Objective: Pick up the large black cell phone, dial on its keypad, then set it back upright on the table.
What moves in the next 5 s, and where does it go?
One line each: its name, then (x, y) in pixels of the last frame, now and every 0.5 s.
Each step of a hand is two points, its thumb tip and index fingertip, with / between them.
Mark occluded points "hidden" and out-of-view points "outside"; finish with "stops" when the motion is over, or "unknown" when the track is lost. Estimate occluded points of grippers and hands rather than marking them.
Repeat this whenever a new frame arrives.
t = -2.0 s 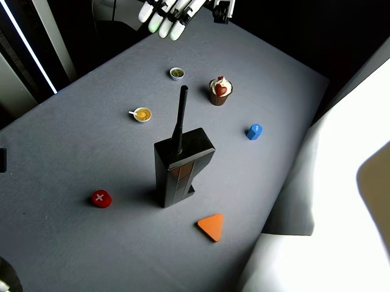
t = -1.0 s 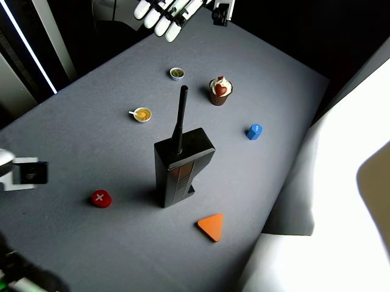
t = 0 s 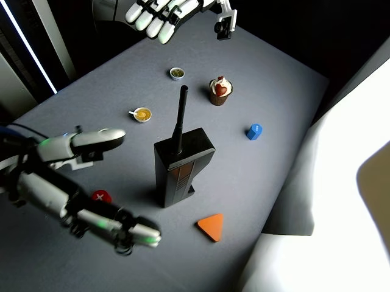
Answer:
large black cell phone: (181, 162) (181, 162) (182, 160) (180, 158) (178, 156) (171, 133) (162, 105) (144, 63) (123, 52) (119, 65) (122, 64)
left robot hand: (124, 135)/(159, 232) (158, 132)/(190, 220) (175, 125)/(210, 207) (173, 128)/(216, 185) (167, 133)/(218, 161) (148, 111)/(214, 122) (127, 82)/(210, 80) (99, 35)/(200, 3) (72, 21)/(169, 2) (71, 37)/(161, 23) (78, 37)/(165, 22)
right robot hand: (157, 0)/(129, 20) (165, 0)/(141, 26) (166, 0)/(143, 28) (167, 0)/(144, 30) (167, 0)/(145, 33) (168, 0)/(145, 34) (168, 0)/(146, 33) (174, 0)/(171, 26) (186, 9)/(188, 53) (186, 12)/(187, 57) (180, 19)/(167, 53)

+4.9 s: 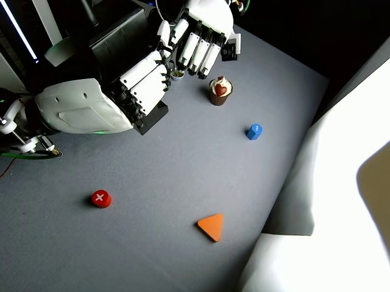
large black cell phone: (122, 64) (122, 64) (123, 61) (124, 58) (124, 55) (123, 54) (122, 66) (122, 92) (121, 118) (120, 130) (119, 138)
left robot hand: (78, 38)/(165, 23) (77, 36)/(166, 20) (78, 35)/(165, 17) (80, 33)/(164, 13) (80, 31)/(163, 11) (78, 30)/(162, 9) (77, 42)/(163, 23) (79, 70)/(163, 57) (81, 98)/(163, 91) (82, 111)/(162, 107) (82, 120)/(161, 118)
right robot hand: (180, 18)/(167, 52) (180, 21)/(167, 57) (180, 19)/(170, 59) (180, 16)/(174, 61) (170, 16)/(162, 58) (162, 18)/(153, 57) (160, 19)/(151, 57) (159, 20)/(149, 54) (158, 21)/(148, 52) (160, 16)/(149, 52) (162, 9)/(151, 53)

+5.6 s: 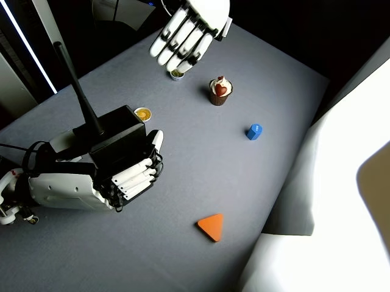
large black cell phone: (118, 148) (120, 149) (117, 150) (115, 148) (113, 145) (112, 142) (111, 142) (114, 144) (113, 145) (112, 145) (110, 144)
left robot hand: (83, 130)/(159, 131) (84, 131)/(159, 133) (84, 130)/(157, 133) (82, 129)/(154, 131) (81, 127)/(152, 128) (79, 125)/(151, 125) (78, 125)/(150, 123) (113, 107)/(164, 134) (104, 103)/(174, 159) (85, 94)/(176, 168) (78, 91)/(176, 163)
right robot hand: (165, 0)/(152, 54) (161, 7)/(169, 68) (161, 15)/(177, 75) (162, 20)/(176, 76) (160, 21)/(175, 77) (159, 22)/(173, 78) (160, 20)/(174, 77) stops

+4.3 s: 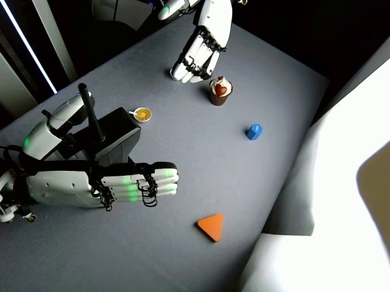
large black cell phone: (113, 145) (110, 144) (109, 142) (107, 141) (106, 140) (105, 139) (104, 138) (103, 136) (103, 134) (102, 136) (102, 139)
left robot hand: (91, 96)/(176, 170) (77, 92)/(176, 165) (80, 89)/(175, 160) (82, 87)/(174, 155) (80, 85)/(173, 153) (79, 81)/(173, 149) (77, 74)/(175, 144) (74, 65)/(175, 138) (69, 52)/(177, 128) (63, 38)/(179, 118) (60, 28)/(182, 112)

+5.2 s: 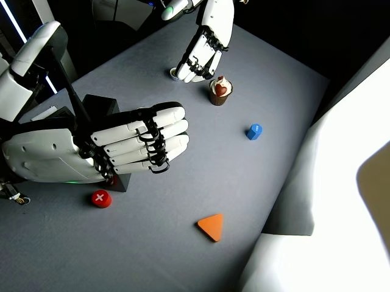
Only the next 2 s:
left robot hand: (60, 26)/(183, 111) (44, 17)/(178, 110) (22, 5)/(166, 87) (7, 0)/(155, 67) (1, 0)/(147, 57)

